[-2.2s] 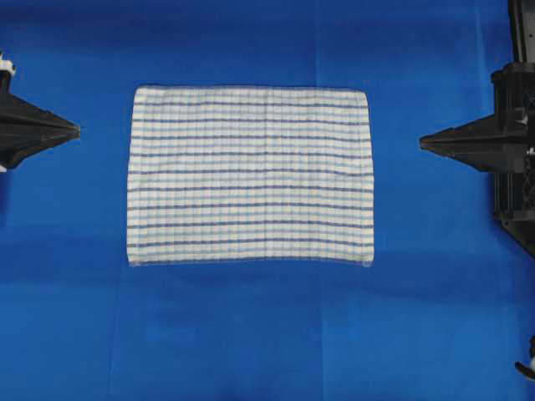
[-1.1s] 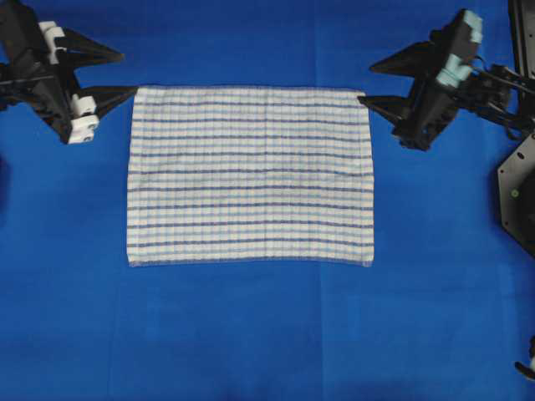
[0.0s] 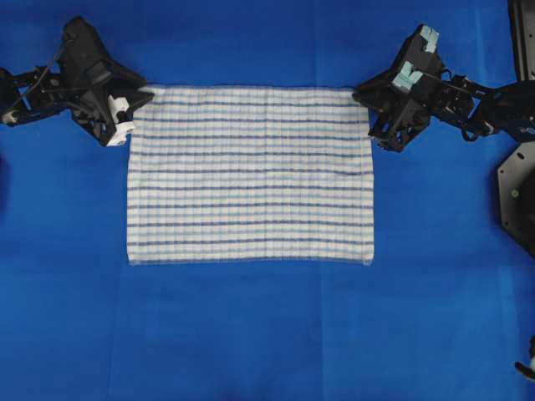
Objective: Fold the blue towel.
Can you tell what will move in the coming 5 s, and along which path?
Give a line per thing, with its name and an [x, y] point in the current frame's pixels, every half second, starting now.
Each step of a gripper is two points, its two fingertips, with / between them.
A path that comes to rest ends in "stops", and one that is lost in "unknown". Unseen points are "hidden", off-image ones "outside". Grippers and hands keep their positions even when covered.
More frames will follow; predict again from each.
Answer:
blue and white striped towel: [251, 175] [251, 174] [251, 176] [251, 196] [251, 213] [250, 217] [250, 218] [250, 218] [250, 218] [251, 214] [252, 211]
robot's left gripper: [145, 85]/[152, 98] [149, 94]/[151, 98] [150, 93]/[152, 98] [152, 153]/[152, 158] [147, 224]/[146, 229] [142, 233]/[141, 239] [144, 227]/[141, 244] [152, 189]/[151, 222] [156, 162]/[158, 193] [157, 171]/[159, 180] [155, 175]/[155, 179]
robot's right gripper: [358, 98]/[363, 91] [357, 95]/[360, 91] [358, 92]/[361, 88] [366, 147]/[368, 142] [372, 214]/[373, 209] [366, 229]/[366, 224] [364, 238]/[367, 221] [359, 227]/[366, 183] [360, 191]/[374, 151] [360, 177]/[363, 171] [360, 176]/[361, 172]

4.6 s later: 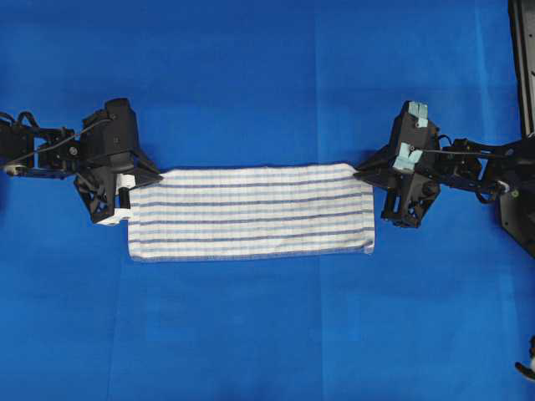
blue and white striped towel: [252, 212] [252, 210] [258, 207] [256, 185] [285, 165] [321, 147] [331, 145] [301, 157] [294, 158] [284, 159] [272, 161]
robot's left gripper: [158, 175]/[158, 179] [155, 173]/[156, 177] [167, 188]/[167, 193] [191, 225]/[191, 230] [269, 242]/[269, 247] [335, 248]/[336, 253] [346, 245]/[347, 250] [294, 244]/[295, 249] [283, 247]/[284, 251] [268, 237]/[277, 276] [222, 228]/[231, 269]
robot's right gripper: [360, 177]/[362, 172] [361, 176]/[363, 172] [369, 181]/[370, 177] [344, 122]/[345, 118] [306, 54]/[309, 50] [325, 26]/[328, 21] [326, 24]/[329, 20] [286, 24]/[288, 20] [276, 28]/[278, 24] [267, 42]/[287, 5] [283, 54]/[304, 18]

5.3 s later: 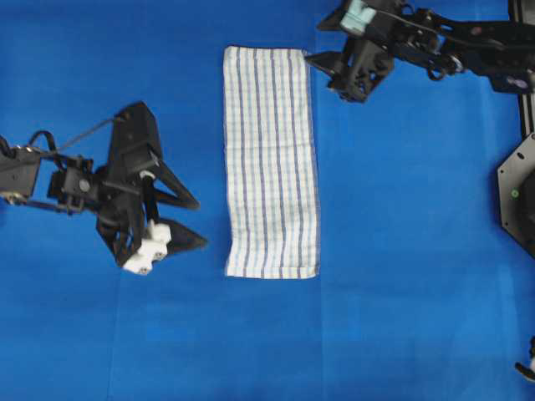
blue and white striped towel: [272, 162] [272, 162] [272, 162] [272, 162] [271, 162] [270, 161] [273, 155] [274, 166] [275, 200] [275, 210] [275, 210]
robot's left gripper: [198, 205]/[207, 246] [193, 154]/[205, 193] [204, 64]/[223, 101] [221, 33]/[242, 65] [230, 36]/[243, 54] [239, 50]/[242, 54] [240, 41]/[242, 45] [243, 70]/[245, 76] [244, 183]/[244, 189] [246, 223]/[246, 230] [251, 227]/[251, 233]
robot's right gripper: [305, 60]/[326, 23] [318, 65]/[339, 29] [314, 51]/[337, 16] [297, 58]/[319, 27] [297, 63]/[318, 35] [301, 59]/[304, 55] [304, 43]/[307, 40] [308, 66]/[311, 62] [318, 163]/[319, 158] [315, 198]/[316, 193] [315, 208]/[316, 203]

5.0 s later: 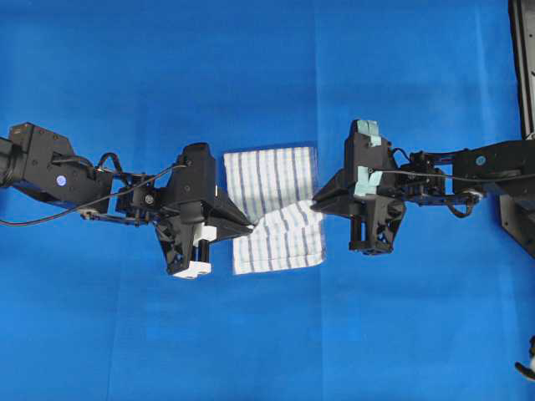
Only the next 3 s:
robot's left gripper: [251, 226]/[251, 233] [244, 208]/[244, 249] [216, 189]/[211, 234] [152, 171]/[144, 218] [91, 163]/[81, 209] [71, 164]/[61, 208] [70, 164]/[60, 208]
robot's right gripper: [315, 208]/[316, 203] [312, 233]/[319, 184] [337, 212]/[339, 158] [410, 194]/[408, 135] [434, 198]/[432, 142] [423, 198]/[423, 144] [423, 197]/[422, 144]

